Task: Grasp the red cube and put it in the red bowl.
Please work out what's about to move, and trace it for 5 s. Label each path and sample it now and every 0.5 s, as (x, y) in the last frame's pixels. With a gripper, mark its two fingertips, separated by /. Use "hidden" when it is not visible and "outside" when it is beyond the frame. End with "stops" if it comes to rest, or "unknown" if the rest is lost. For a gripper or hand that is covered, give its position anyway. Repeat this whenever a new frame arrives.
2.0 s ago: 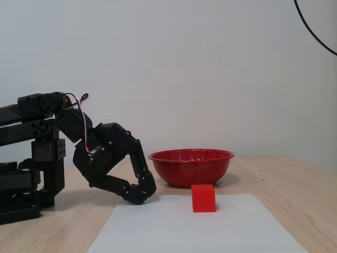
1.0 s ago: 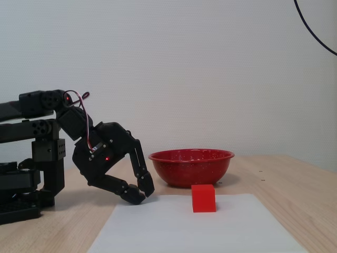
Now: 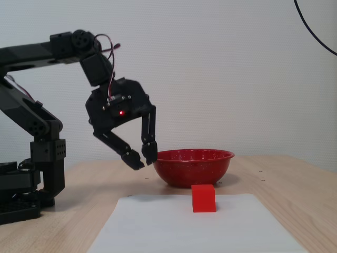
red cube: (203, 198) (203, 198) (203, 198) (203, 198) (203, 198) (203, 198) (203, 198) (203, 198) (203, 198) (204, 198) (217, 190)
black gripper: (142, 167)/(149, 164) (153, 160)/(163, 157) (158, 159)/(180, 155) (156, 167)/(204, 158) (158, 178)/(218, 172) (164, 189)/(224, 185) (171, 197)/(230, 195) (175, 202)/(231, 200) (179, 207)/(233, 205) (189, 209)/(230, 207) (203, 200)/(235, 198)

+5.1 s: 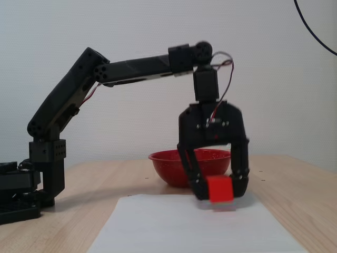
red cube: (220, 189) (215, 169) (209, 122) (191, 122) (185, 129) hidden hidden hidden hidden hidden hidden
black gripper: (205, 199)/(236, 196) (201, 179)/(232, 174) (197, 135)/(225, 124) (182, 134)/(204, 125) (177, 141)/(196, 131) (179, 143)/(193, 136) (181, 142)/(187, 139) (178, 112)/(182, 109) (163, 111)/(168, 108) (151, 135)/(157, 131) (151, 156)/(158, 151)

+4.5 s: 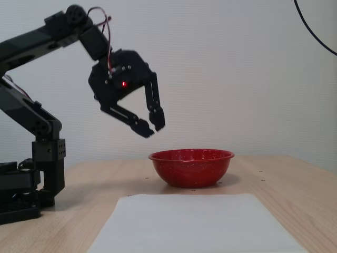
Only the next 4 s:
black gripper: (151, 135)/(157, 131) (151, 156)/(158, 151) (152, 177)/(158, 171) (152, 198)/(158, 192) (147, 199)/(151, 195) stops

